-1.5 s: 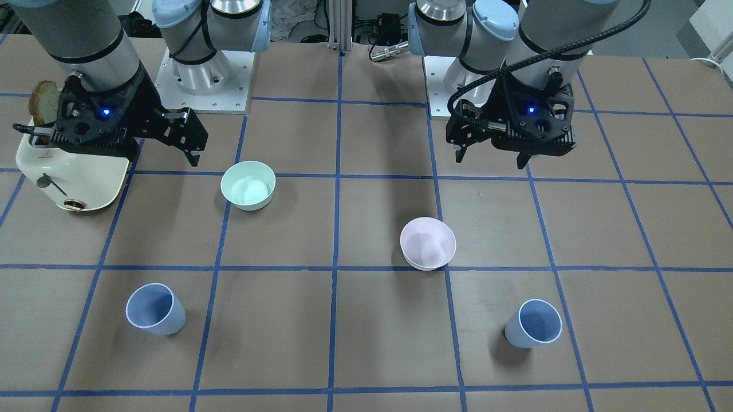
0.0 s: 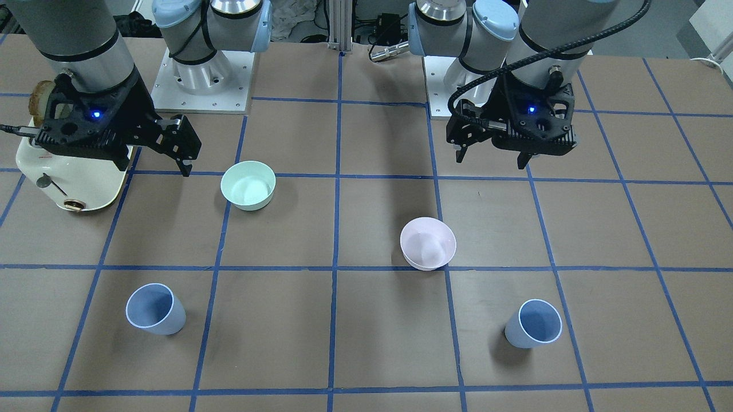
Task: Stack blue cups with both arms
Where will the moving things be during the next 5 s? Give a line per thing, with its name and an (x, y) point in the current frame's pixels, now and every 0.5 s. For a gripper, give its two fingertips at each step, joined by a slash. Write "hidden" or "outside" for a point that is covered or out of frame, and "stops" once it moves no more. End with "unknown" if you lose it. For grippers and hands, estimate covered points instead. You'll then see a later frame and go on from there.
blue cup: (156, 309) (156, 309) (156, 309) (156, 309) (156, 309) (158, 306) (161, 303) (157, 292) (139, 263) (124, 241) (119, 237)
blue cup: (534, 324) (534, 324) (534, 324) (534, 324) (534, 324) (534, 324) (534, 324) (533, 324) (530, 325) (518, 323) (477, 313)
robot's left gripper: (516, 166)/(460, 160) (517, 166)/(461, 160) (517, 166)/(461, 161) (517, 167)/(461, 162) (517, 172)/(461, 166) (516, 177)/(461, 171) (517, 201)/(463, 195) (516, 280)/(465, 269) (540, 329)/(492, 316) (526, 328)/(497, 320) (519, 323)/(516, 323)
robot's right gripper: (187, 174)/(130, 168) (186, 176)/(128, 171) (166, 198)/(109, 192) (144, 244)/(87, 239) (135, 284)/(81, 283) (150, 293)/(101, 293) (154, 296)/(120, 296) (143, 297)/(140, 297) (120, 279)/(117, 279) (97, 227)/(94, 227) (86, 219)/(83, 219)

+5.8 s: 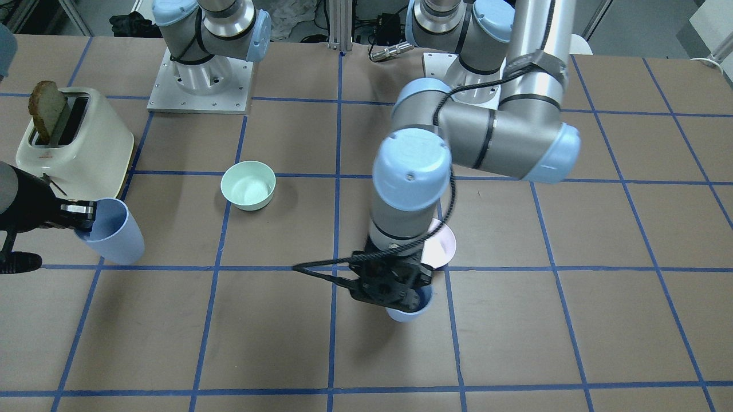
blue cup: (111, 231) (111, 232) (111, 232) (113, 232) (137, 234) (182, 232) (268, 223) (309, 229) (321, 240) (324, 252) (325, 259)
blue cup: (409, 298) (384, 292) (359, 287) (335, 282) (331, 282) stops
robot's left gripper: (389, 293)/(386, 292) (318, 257)/(316, 256) (317, 268)/(316, 267) (330, 278)/(316, 274) (417, 226)/(364, 214) (506, 168)/(449, 153) (535, 147)/(479, 135) (536, 153)/(480, 142) stops
robot's right gripper: (90, 226)/(86, 226) (91, 226)/(88, 226) (91, 227)/(88, 227) (90, 227)/(86, 227) (97, 226)/(94, 226) (162, 228)/(159, 227) (248, 215)/(245, 215) (294, 217)/(291, 217) (303, 238)/(300, 238) (305, 245)/(302, 245) (307, 251)/(302, 250)

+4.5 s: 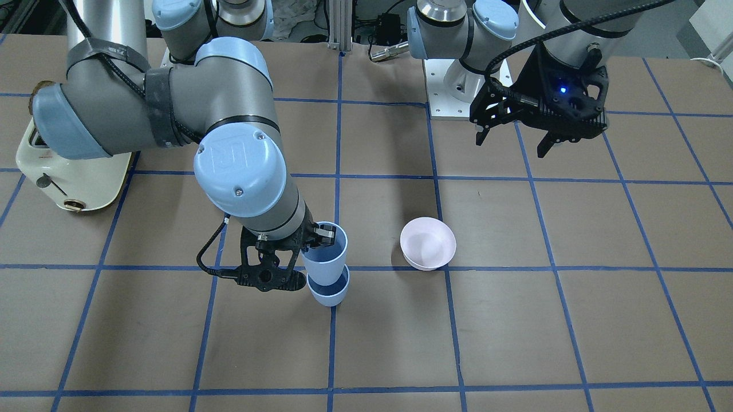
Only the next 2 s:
blue cup: (324, 253) (325, 259) (326, 265) stops
robot's right gripper: (305, 245)/(302, 245) (307, 251)/(302, 251) (307, 259)/(261, 254) (211, 245)/(152, 240) (183, 189)/(128, 184)

